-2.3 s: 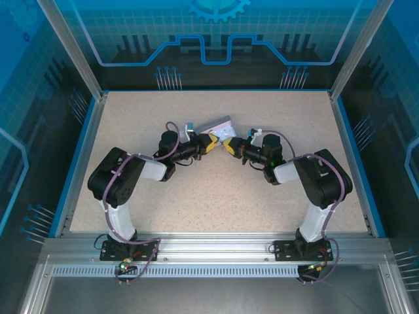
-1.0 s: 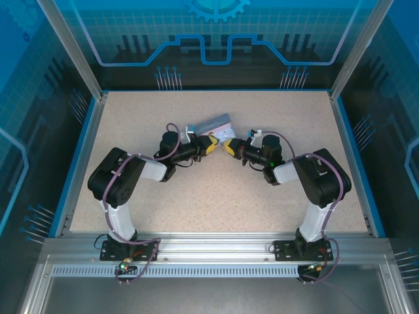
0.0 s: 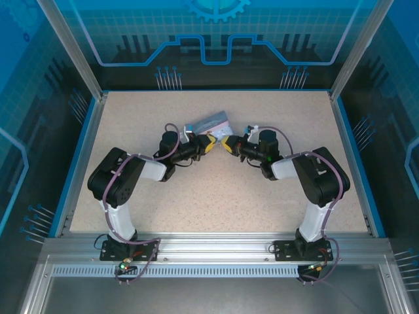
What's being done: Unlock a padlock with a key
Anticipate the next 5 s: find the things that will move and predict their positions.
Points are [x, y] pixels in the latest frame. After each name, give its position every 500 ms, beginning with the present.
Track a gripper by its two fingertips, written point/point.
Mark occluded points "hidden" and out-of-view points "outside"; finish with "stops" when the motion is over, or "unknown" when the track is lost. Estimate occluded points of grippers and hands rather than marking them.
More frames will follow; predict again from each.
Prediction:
blue and pink tin box: [210, 130] [211, 131] [211, 130] [212, 131] [214, 131] [216, 132] [216, 133] [217, 134] [217, 134] [217, 134] [217, 138]
small padlock: [214, 137] [215, 141] [215, 141] [217, 142] [217, 144] [218, 145] [218, 146] [218, 146] [218, 145] [219, 146] [222, 153]
small metal keys on ring: [219, 143] [219, 145] [218, 145] [221, 146] [222, 148] [223, 150] [223, 151] [223, 151] [223, 152] [224, 154] [227, 161]
robot's left gripper: [214, 138]/[214, 137] [216, 141]/[216, 140] [215, 141]/[215, 140] [216, 143]/[216, 142] [217, 144]/[218, 143] [218, 145]/[219, 144] stops
robot's right gripper: [223, 139]/[223, 139] [222, 141]/[222, 141] [221, 140]/[221, 140] [224, 135]/[228, 144] [223, 142]/[233, 141] [225, 156]/[234, 151] [221, 153]/[229, 148] [222, 152]/[226, 149] [223, 151]/[223, 151] [221, 148]/[227, 147] [220, 155]/[227, 151]

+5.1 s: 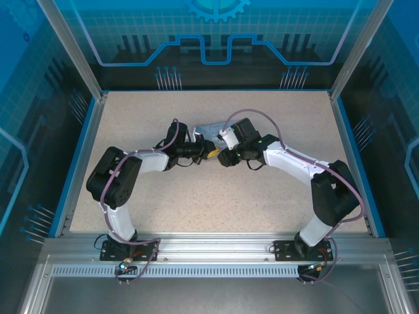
small padlock: [223, 155] [227, 158] [226, 158] [226, 158] [227, 157] [228, 156] [232, 158] stops
small metal keys on ring: [228, 163] [231, 169] [230, 169] [230, 169] [231, 169] [232, 168] stops
robot's left gripper: [219, 147]/[219, 147] [217, 147]/[217, 146] [205, 137]/[211, 129] [198, 126]/[207, 117] [195, 129]/[204, 120] [193, 132]/[203, 123] [195, 134]/[206, 125] [195, 133]/[206, 125] [195, 132]/[207, 124] [197, 130]/[209, 122] [198, 132]/[211, 125]
robot's right gripper: [222, 156]/[229, 152] [229, 154]/[237, 151] [229, 164]/[238, 163] [229, 164]/[237, 164] [229, 160]/[231, 160] [230, 163]/[233, 162] [237, 162]/[244, 163] [239, 157]/[245, 159] [232, 156]/[238, 158] stops

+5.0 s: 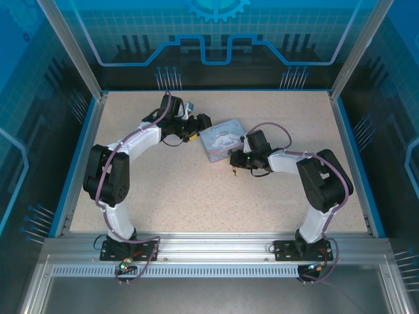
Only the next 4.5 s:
small metal keys on ring: [234, 170] [234, 170] [228, 167] [221, 163] [221, 163] [221, 163] hidden hidden [230, 160] [230, 160]
robot's left gripper: [198, 132]/[211, 125] [198, 132]/[211, 125] [198, 132]/[212, 125] [199, 132]/[212, 126] [199, 132]/[212, 126] [198, 129]/[212, 123] [194, 131]/[209, 126] [195, 139]/[211, 135] stops
robot's right gripper: [233, 159]/[238, 160] [239, 158]/[245, 160] [234, 158]/[239, 160] [228, 160]/[235, 161] [224, 159]/[231, 162] [219, 163]/[233, 162] [223, 165]/[237, 162] [230, 158]/[244, 158] [242, 147]/[255, 151] [236, 149]/[246, 151]

